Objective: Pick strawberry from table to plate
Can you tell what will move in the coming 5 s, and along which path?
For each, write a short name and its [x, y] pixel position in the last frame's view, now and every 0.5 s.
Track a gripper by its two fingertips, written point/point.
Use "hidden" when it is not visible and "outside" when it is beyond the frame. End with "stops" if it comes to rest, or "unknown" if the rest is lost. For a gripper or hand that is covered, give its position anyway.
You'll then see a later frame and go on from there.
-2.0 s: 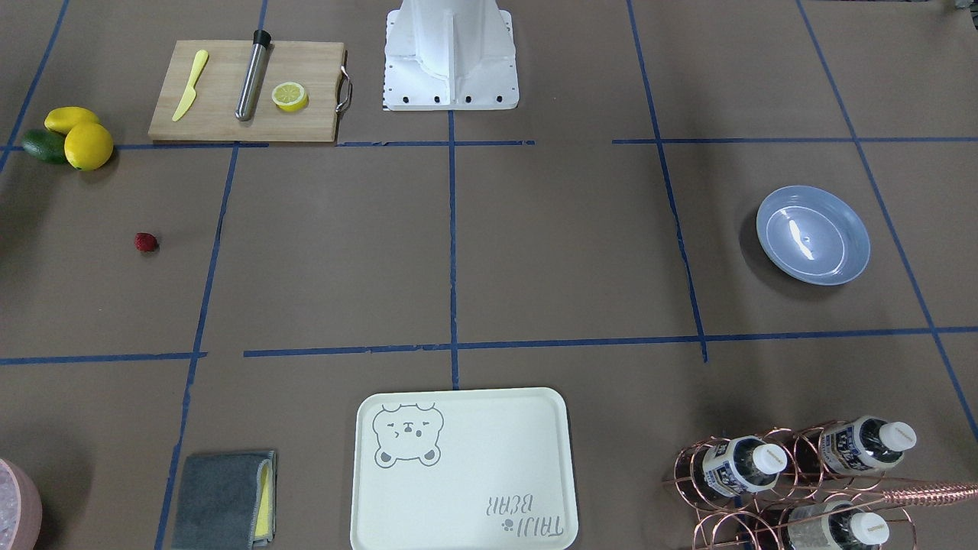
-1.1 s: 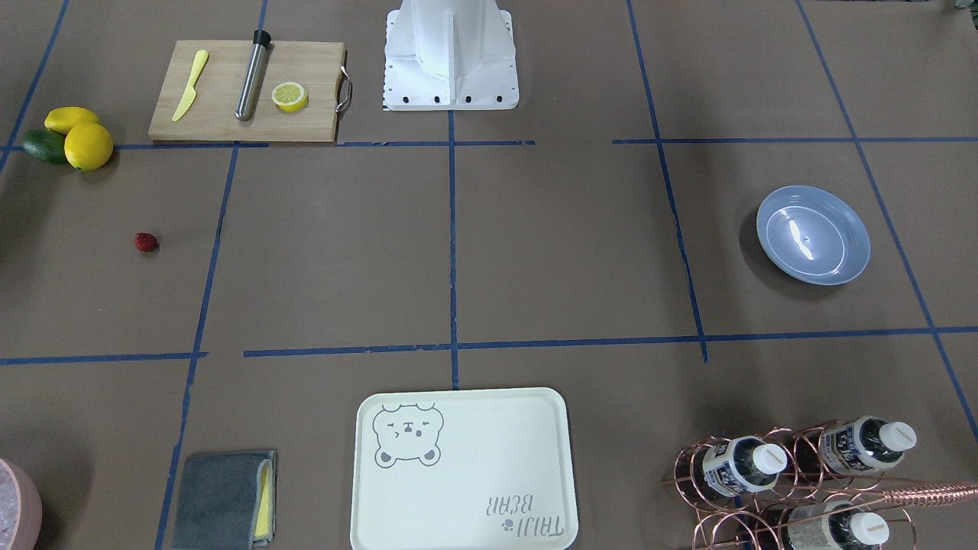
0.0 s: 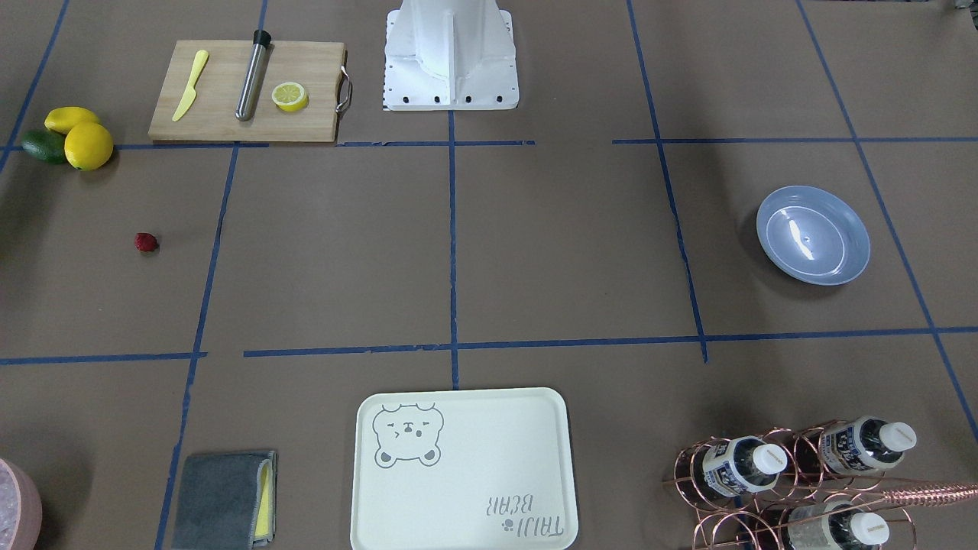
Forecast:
light blue plate: [813, 235] [813, 235] [813, 235] [813, 235] [813, 235] [782, 222] [721, 211] [616, 216] [512, 220] [452, 223] [452, 223]
robot's left gripper: outside outside/[934, 209] [926, 244]/[889, 231] [893, 243]/[861, 232] [869, 241]/[849, 234] [843, 237]/[840, 236] [775, 224]/[772, 223] [610, 233]/[607, 232] [514, 233]/[511, 232] [507, 237]/[505, 236] [506, 235]/[503, 235]

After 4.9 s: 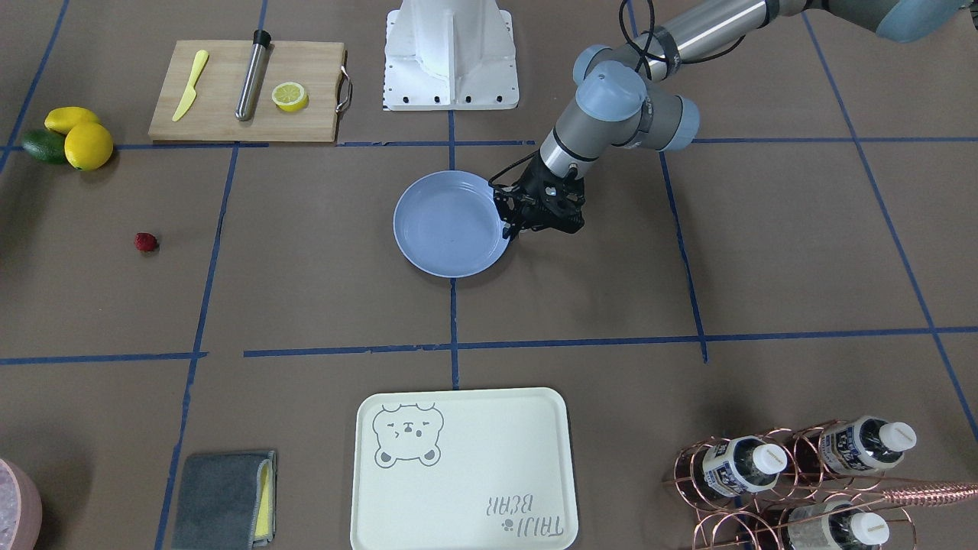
robot's left gripper: [507, 236]/[504, 235] [517, 236]/[491, 228] [571, 243]/[523, 224] [757, 270]/[692, 248] outside/[923, 231] outside outside stops
robot's right gripper: outside outside outside outside outside outside [94, 213]/[29, 226] [143, 231]/[82, 239] [171, 236]/[114, 245] stops

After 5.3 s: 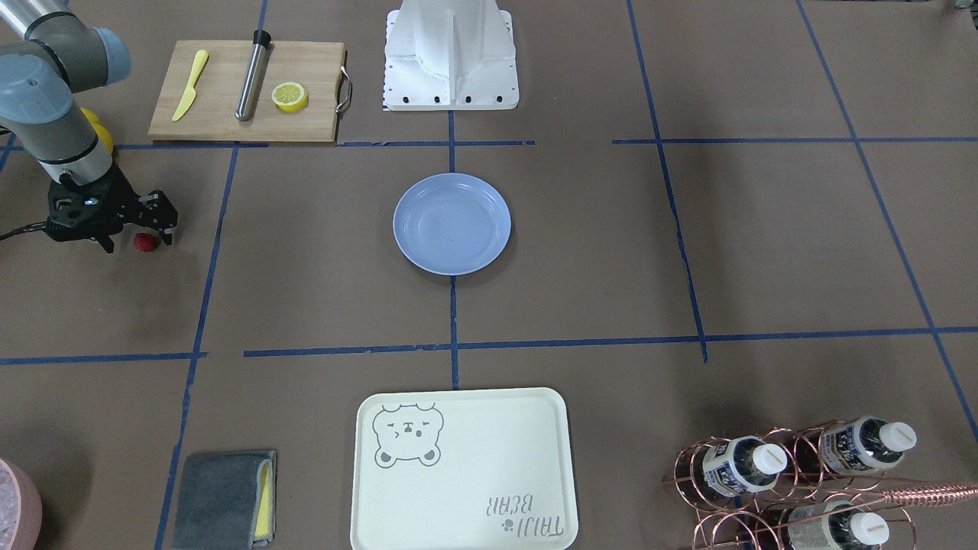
red strawberry: [145, 241] [145, 241] [186, 236] [298, 217] [381, 213] [442, 219] [452, 220] stops
robot's right gripper: [170, 242]/[115, 249] [163, 248]/[132, 252] [188, 246]/[169, 249] [323, 224]/[304, 226] [432, 227]/[413, 227] [459, 230]/[441, 230] [462, 231]/[445, 231] [459, 232]/[442, 232] [471, 230]/[438, 229] [436, 252]/[377, 253] [165, 305]/[89, 320]

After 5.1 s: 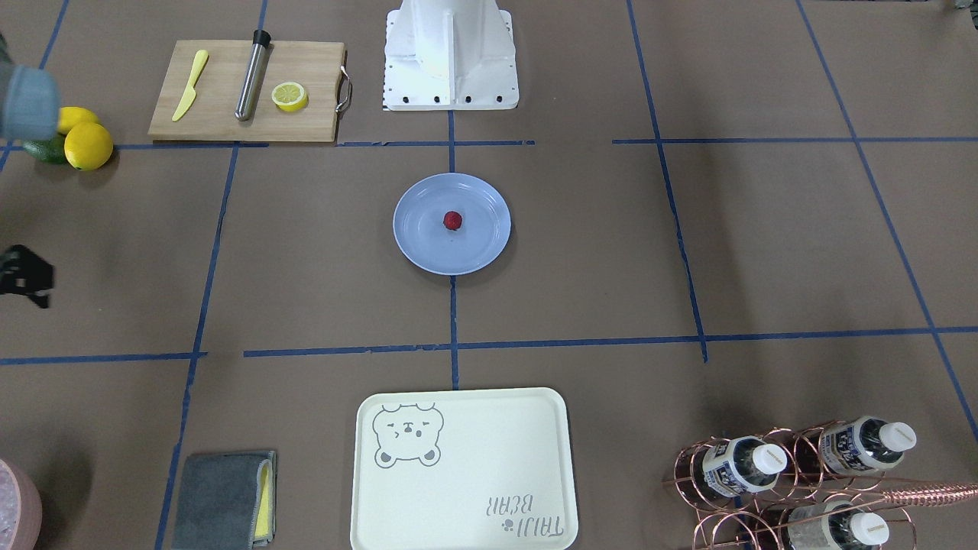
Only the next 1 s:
robot's right gripper: [59, 304]/outside outside outside

